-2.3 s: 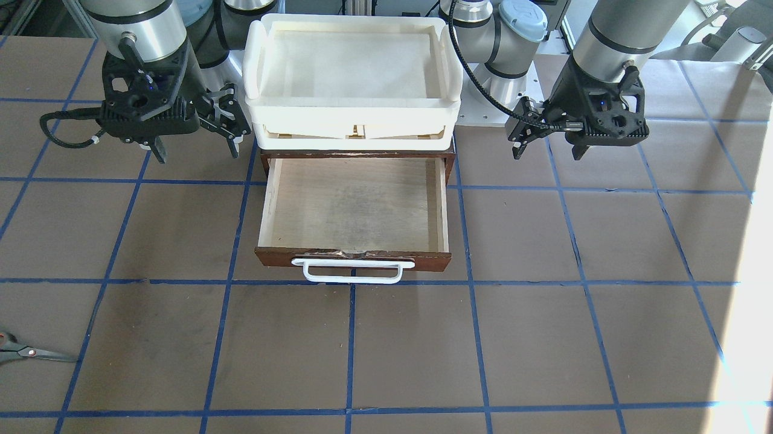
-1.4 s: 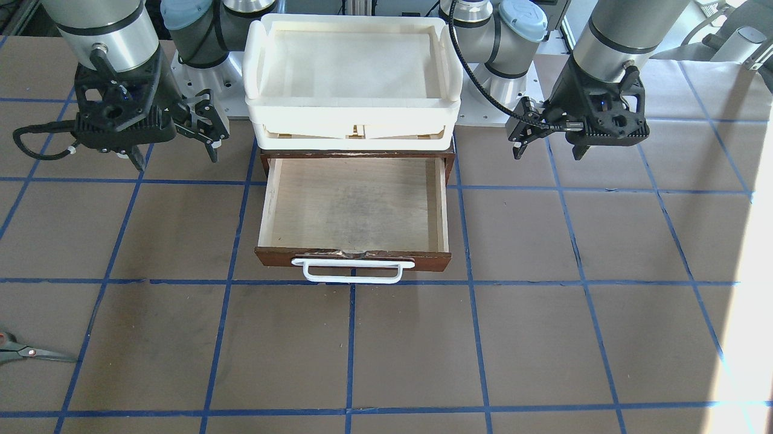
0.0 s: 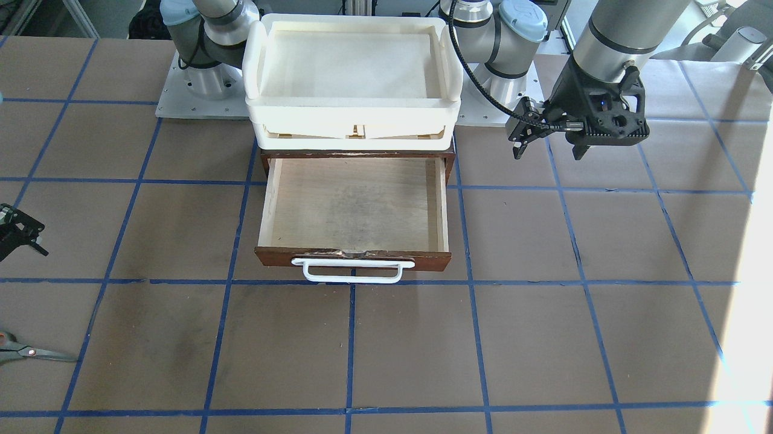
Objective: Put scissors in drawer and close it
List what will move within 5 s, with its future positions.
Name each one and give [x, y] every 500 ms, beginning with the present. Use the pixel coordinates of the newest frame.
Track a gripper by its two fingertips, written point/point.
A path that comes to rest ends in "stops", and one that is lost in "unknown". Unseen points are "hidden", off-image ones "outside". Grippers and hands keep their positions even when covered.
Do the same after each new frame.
orange-handled scissors: [12, 351] [12, 351] [12, 351] [12, 351] [11, 350] [11, 350] [5, 350] [46, 329] [107, 299] [171, 271] [243, 248]
left gripper: [0, 263]/[47, 254] [5, 303]/[41, 282] [11, 342]/[36, 310] [14, 370]/[30, 332] [14, 364]/[26, 338] [13, 359]/[21, 344] [3, 354]/[11, 341] [42, 334]/[49, 321] [101, 308]/[107, 295] [164, 282]/[169, 270] [240, 258]/[243, 246]

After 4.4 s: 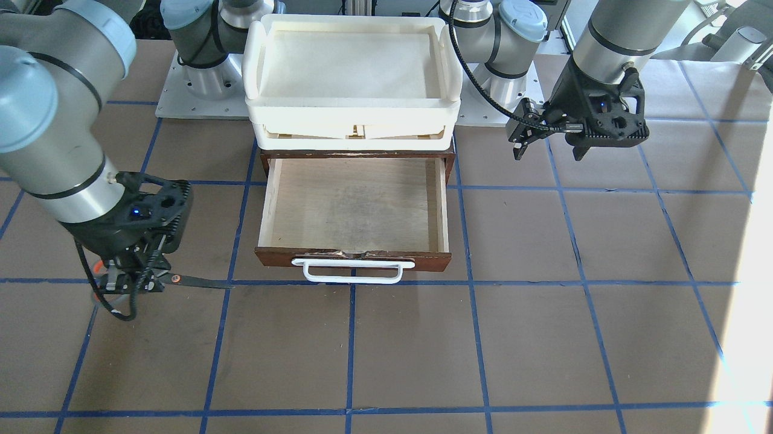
orange-handled scissors: [152, 277] [224, 254] [297, 230] [339, 217] [349, 216] stops
left gripper: [145, 288]/[150, 276] [221, 264]/[224, 252] [297, 240]/[299, 228] [342, 226]/[343, 215] [353, 225]/[354, 214] [356, 229]/[357, 218] [358, 232]/[359, 220] [360, 234]/[361, 222] [359, 233]/[360, 221] [358, 231]/[359, 219] [357, 245]/[361, 206]

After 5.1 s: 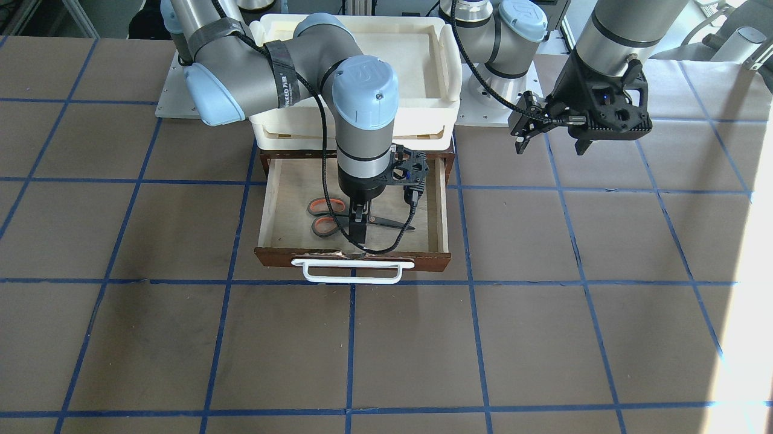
orange-handled scissors: [353, 219] [353, 219] [353, 219] [353, 219] [353, 219] [353, 219] [353, 219] [353, 219] [355, 217] [358, 212] [358, 200]
wooden drawer with white handle: [354, 215] [354, 215] [354, 215] [354, 215] [354, 215] [354, 215] [354, 215] [354, 215] [355, 212] [358, 208] [358, 199]
left gripper: [356, 246]/[361, 205] [286, 225]/[302, 199] [216, 204]/[242, 193] [176, 178]/[220, 171] [163, 147]/[229, 136] [154, 133]/[227, 125] [147, 127]/[220, 128] stops
right gripper: [519, 153]/[580, 154] [522, 175]/[583, 177] [525, 196]/[587, 199] [504, 231]/[567, 235] [462, 276]/[527, 281] [420, 301]/[485, 304] [378, 313]/[442, 314] [365, 309]/[428, 310] [364, 299]/[427, 300] [363, 289]/[426, 290] [361, 273]/[423, 274]

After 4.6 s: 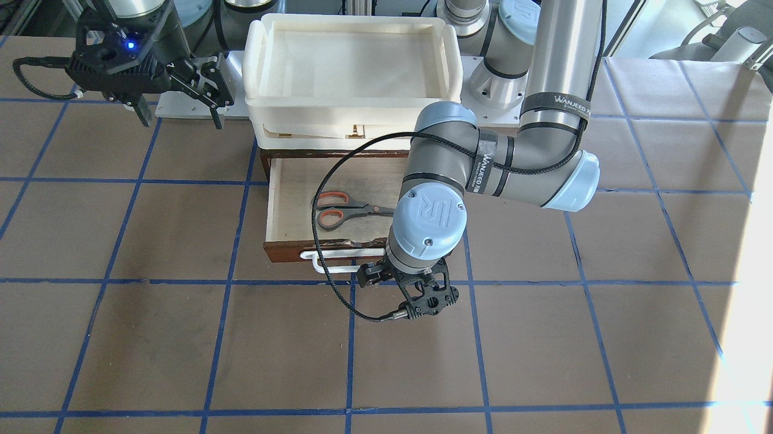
orange-handled scissors: [359, 211] [357, 196] [356, 181] hidden hidden hidden hidden hidden hidden hidden hidden
wooden drawer with white handle: [359, 207] [358, 195] [358, 183] [358, 174] [358, 168] [358, 162] stops
right gripper: [362, 286]/[425, 287] [361, 267]/[422, 269] [359, 248]/[419, 251] [359, 235]/[418, 237] [359, 226]/[417, 227] [360, 217]/[417, 218] [364, 219]/[423, 220] [372, 229]/[433, 232] [379, 240]/[444, 244] [434, 242]/[503, 246] [488, 240]/[560, 242]

